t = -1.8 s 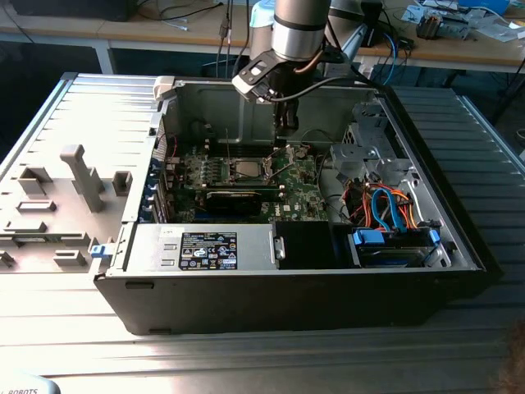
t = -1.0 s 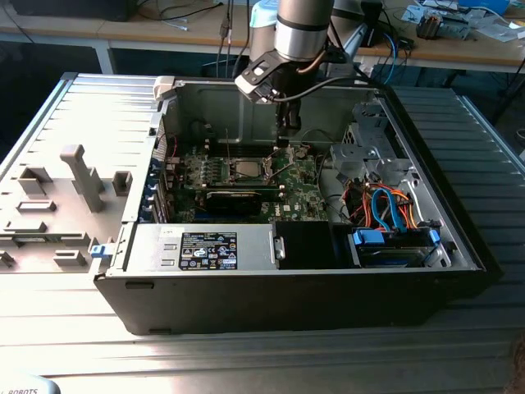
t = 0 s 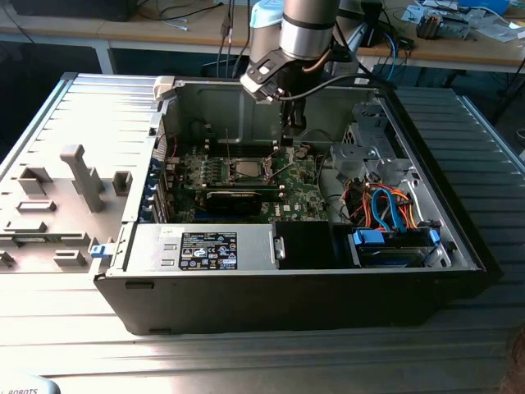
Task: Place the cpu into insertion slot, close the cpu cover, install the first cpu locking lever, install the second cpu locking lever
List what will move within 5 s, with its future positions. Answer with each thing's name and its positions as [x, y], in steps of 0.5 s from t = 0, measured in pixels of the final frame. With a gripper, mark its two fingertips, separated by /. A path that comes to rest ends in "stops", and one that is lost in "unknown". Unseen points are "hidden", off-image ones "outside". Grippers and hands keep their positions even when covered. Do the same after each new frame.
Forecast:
gripper: [285, 146]/[285, 146] [286, 144]/[285, 144] [286, 143]/[286, 142] [286, 142]/[286, 142] [287, 142]/[287, 142] [288, 143]/[288, 142] [292, 143]/[292, 142] [298, 143]/[297, 142] [302, 143]/[302, 143] [301, 148]/[301, 148] [300, 152]/[300, 152]

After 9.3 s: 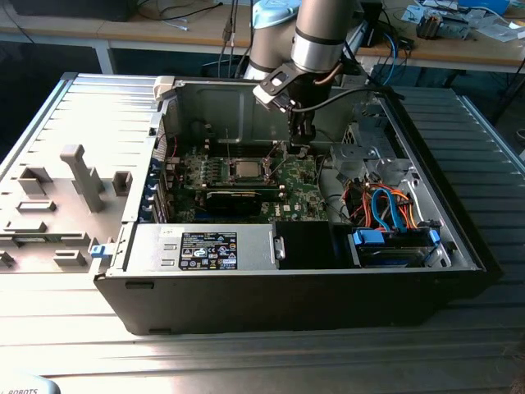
metal CPU socket cover: [276, 159] [276, 159] [275, 159] [274, 158] [273, 158] [272, 158] [270, 158] [269, 158] stops
gripper: [293, 153]/[293, 153] [292, 153]/[292, 153] [290, 153]/[290, 153] [288, 153]/[288, 153] [286, 153]/[286, 153] [285, 153]/[285, 153] [283, 153]/[283, 152] [280, 153]/[280, 152] [279, 153]/[279, 152] stops

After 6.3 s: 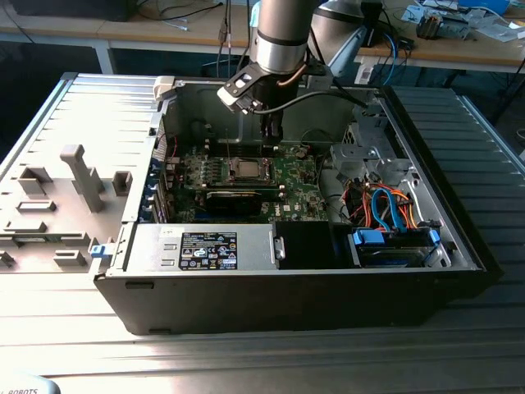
gripper: [266, 155]/[266, 154] [266, 155]/[266, 154] [265, 155]/[264, 155] [263, 155]/[263, 155] [261, 156]/[261, 156] [260, 157]/[260, 156] [258, 158]/[258, 158] [257, 159]/[257, 159] stops

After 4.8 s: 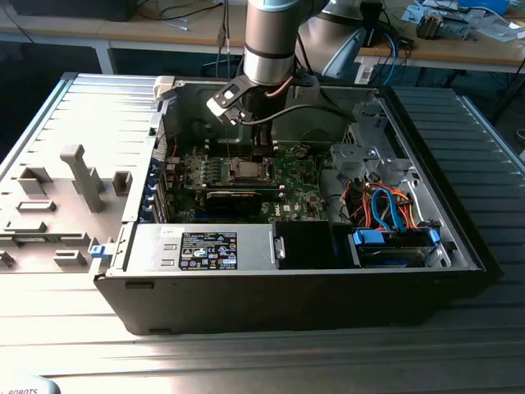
metal CPU socket cover: [257, 160] [254, 162] [250, 164] stops
gripper: [257, 162]/[257, 162] [252, 163]/[252, 163] [245, 166]/[245, 166] [242, 168]/[242, 168] [240, 169]/[240, 169] [241, 169]/[241, 169] [247, 163]/[247, 162] [248, 157]/[248, 157] stops

